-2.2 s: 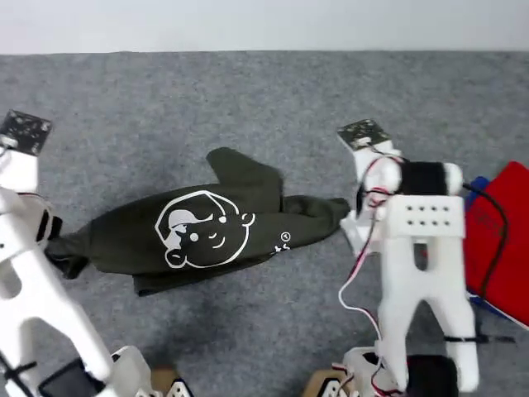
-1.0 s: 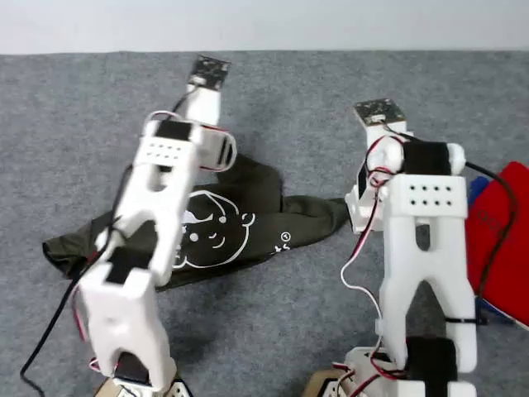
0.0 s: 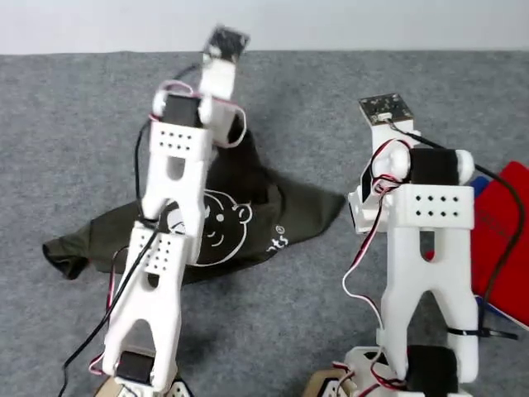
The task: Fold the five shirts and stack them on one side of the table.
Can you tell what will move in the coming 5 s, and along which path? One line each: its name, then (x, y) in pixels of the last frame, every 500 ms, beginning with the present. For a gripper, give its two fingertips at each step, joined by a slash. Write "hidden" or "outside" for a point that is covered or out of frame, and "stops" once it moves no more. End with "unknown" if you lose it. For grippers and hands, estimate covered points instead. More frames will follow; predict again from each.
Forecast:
dark green printed T-shirt: (208, 222) (191, 231) (174, 240) (166, 245) (165, 246) (165, 246) (167, 235) (177, 182) (196, 158) (227, 176) (258, 194)
left gripper: (224, 136)/(229, 139) (180, 181)/(186, 185) (137, 226)/(143, 231) (103, 264)/(109, 269) (97, 275)/(103, 279) (97, 275)/(103, 279) (90, 263)/(96, 266) (57, 199)/(64, 202) (51, 167)/(60, 171) (84, 182)/(99, 190) (117, 197)/(137, 209)
right gripper: (364, 214)/(389, 212) (350, 216)/(375, 211) (336, 218)/(361, 211) (287, 213)/(310, 202) (231, 204)/(252, 191) (222, 213)/(238, 201) (235, 196)/(241, 192) (284, 104)/(292, 100) (322, 57)/(330, 54) (343, 79)/(351, 76) (363, 102)/(371, 99)

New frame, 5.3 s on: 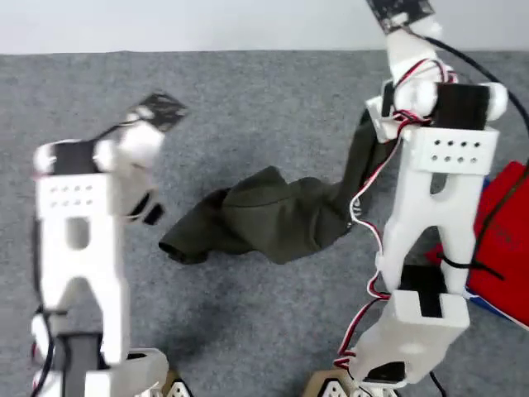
dark green printed T-shirt: (277, 204) (280, 208) (283, 212) (283, 207) (272, 168) (261, 130) (255, 149) (253, 206) (245, 245) (237, 231) (241, 236)
left gripper: (137, 206)/(160, 221) (178, 196)/(197, 209) (219, 186)/(234, 198) (238, 164)/(250, 175) (169, 98)/(182, 105) (100, 31)/(113, 35) (55, 62)/(67, 65) (24, 157)/(34, 162) (1, 203)/(10, 208) (55, 117)/(76, 127) (100, 111)/(126, 121)
right gripper: (375, 115)/(383, 112) (381, 135)/(389, 133) (388, 155)/(395, 153) (395, 160)/(402, 159) (405, 108)/(414, 106) (415, 56)/(426, 53) (438, 69)/(452, 66) (470, 125)/(486, 123) (483, 159)/(499, 157) (399, 134)/(409, 129) (352, 129)/(359, 124)

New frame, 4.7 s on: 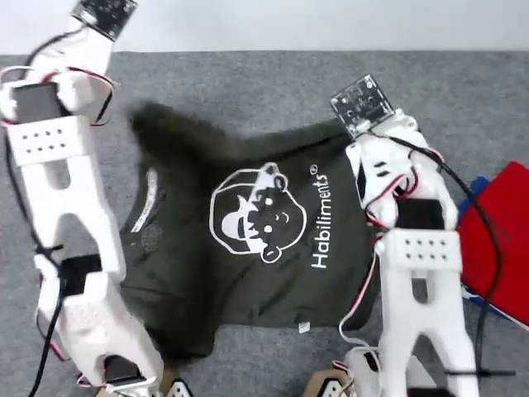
dark green printed T-shirt: (241, 232) (241, 239) (241, 235) (240, 232) (240, 228) (240, 215) (241, 184) (244, 155) (245, 155) (232, 157) (216, 172)
left gripper: (90, 103)/(118, 114) (107, 117)/(131, 125) (131, 117)/(149, 123) (154, 117)/(166, 122) (178, 117)/(184, 120) (150, 60)/(156, 63) (126, 31)/(133, 34) (113, 12)/(121, 16) (115, 15)/(123, 18) (78, 26)/(87, 28) (45, 40)/(55, 42)
right gripper: (360, 131)/(368, 126) (346, 128)/(353, 123) (345, 134)/(352, 129) (344, 140)/(351, 135) (342, 146)/(350, 141) (357, 128)/(365, 123) (400, 64)/(411, 61) (417, 43)/(429, 40) (415, 54)/(428, 50) (433, 78)/(448, 73) (444, 113)/(460, 108)

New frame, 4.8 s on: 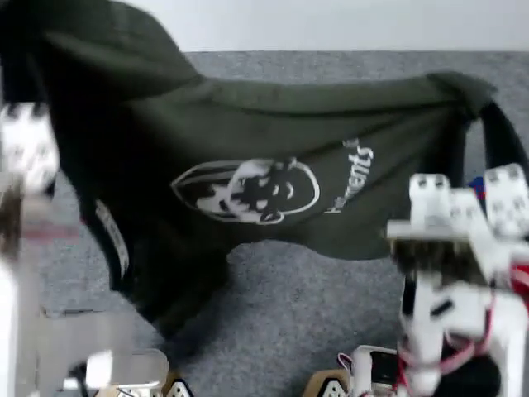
dark green printed T-shirt: (211, 159) (224, 192) (246, 205) (252, 174) (258, 156) (252, 185) (248, 210) (250, 218) (250, 222) stops
left gripper: (14, 37)/(26, 38) (91, 44)/(100, 48) (161, 79)/(167, 83) (164, 31)/(171, 36) (171, 16)/(178, 20) (164, 86)/(169, 91) (158, 151)/(163, 155) (157, 189)/(162, 193) (146, 214)/(151, 218) (138, 232)/(143, 236) (130, 218)/(142, 230)
right gripper: (467, 109)/(485, 103) (410, 119)/(423, 115) (371, 110)/(381, 107) (382, 73)/(392, 70) (391, 54)/(401, 51) (372, 111)/(381, 107) (359, 164)/(366, 160) (367, 201)/(374, 197) (369, 216)/(375, 212) (371, 220)/(381, 213) (381, 211)/(402, 195)

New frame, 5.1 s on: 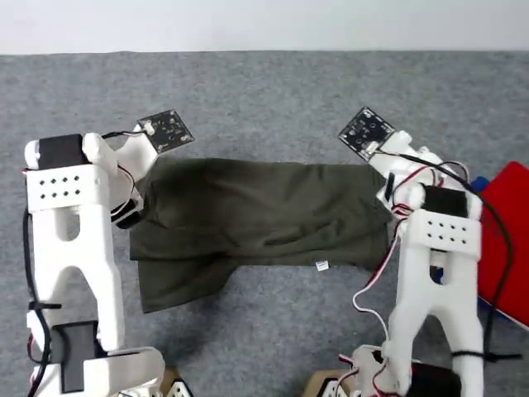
left gripper: (128, 214)/(142, 227) (127, 210)/(145, 222) (126, 208)/(146, 219) (126, 208)/(146, 219) (132, 208)/(152, 220) (134, 208)/(154, 220) (134, 208)/(154, 220) (125, 209)/(146, 220) (124, 220)/(146, 231) (124, 222)/(146, 233) (146, 217)/(169, 222)
right gripper: (384, 208)/(407, 191) (353, 205)/(372, 196) (332, 222)/(347, 218) (361, 240)/(372, 239) (352, 223)/(364, 221) (354, 242)/(366, 240) (363, 251)/(374, 249) (344, 238)/(356, 235) (345, 253)/(357, 249) (340, 221)/(352, 217) (355, 216)/(372, 213)

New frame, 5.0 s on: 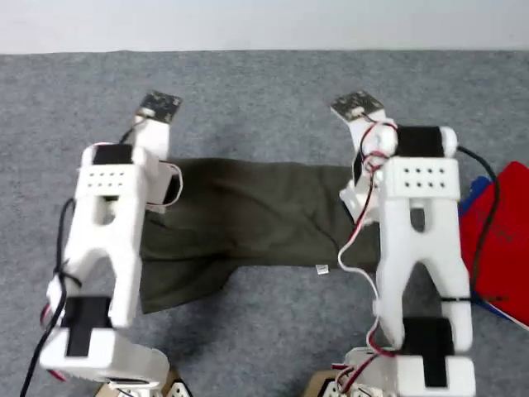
left gripper: (146, 217)/(169, 222) (66, 211)/(92, 209) (28, 252)/(53, 242) (13, 283)/(37, 269) (14, 285)/(38, 271) (15, 285)/(39, 271) (15, 285)/(39, 271) (15, 285)/(39, 271) (15, 285)/(39, 271) (15, 285)/(39, 271) (2, 298)/(21, 281)
right gripper: (355, 216)/(372, 213) (322, 223)/(339, 216) (253, 232)/(269, 221) (205, 238)/(220, 226) (201, 242)/(213, 231) (194, 241)/(205, 229) (183, 231)/(194, 220) (173, 221)/(184, 210) (191, 216)/(202, 206) (171, 222)/(182, 211) (159, 297)/(166, 283)

